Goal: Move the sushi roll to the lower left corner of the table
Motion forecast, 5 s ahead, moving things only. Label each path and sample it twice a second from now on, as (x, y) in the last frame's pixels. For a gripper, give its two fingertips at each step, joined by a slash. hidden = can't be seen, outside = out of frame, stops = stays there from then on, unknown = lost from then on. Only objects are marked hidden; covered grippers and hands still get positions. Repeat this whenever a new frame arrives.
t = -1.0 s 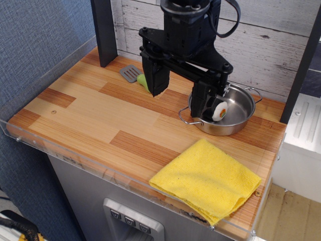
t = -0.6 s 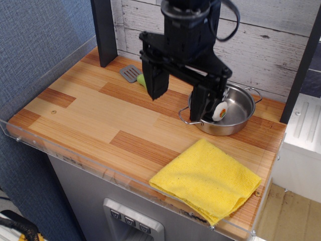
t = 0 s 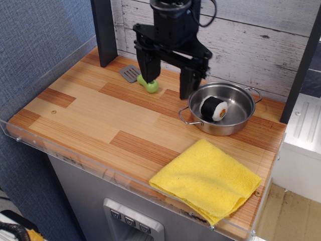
sushi roll: (214, 108) (214, 108) (214, 108) (214, 108) (214, 108) (217, 109) (219, 110) (218, 102) (216, 87) (138, 78) (76, 85)
black gripper: (150, 82)/(185, 98) (163, 84)/(194, 100) (184, 89)/(214, 105) (190, 87)/(220, 103) (198, 96)/(228, 114) (202, 107)/(230, 124) (206, 115)/(231, 126) (206, 110)/(228, 119) (204, 98)/(225, 106) (128, 89)/(147, 98) (67, 96)/(83, 105)

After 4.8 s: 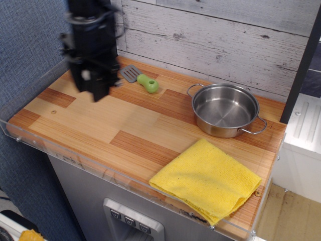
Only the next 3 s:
sushi roll: (91, 81) (53, 92) (54, 96) (60, 97) (56, 123) (50, 122) (44, 121)
black gripper: (82, 91)/(98, 101) (45, 104)/(61, 111) (48, 109)/(63, 114) (50, 108)/(68, 116) (53, 107)/(76, 121) (78, 83)/(106, 99) (104, 60)/(136, 77)

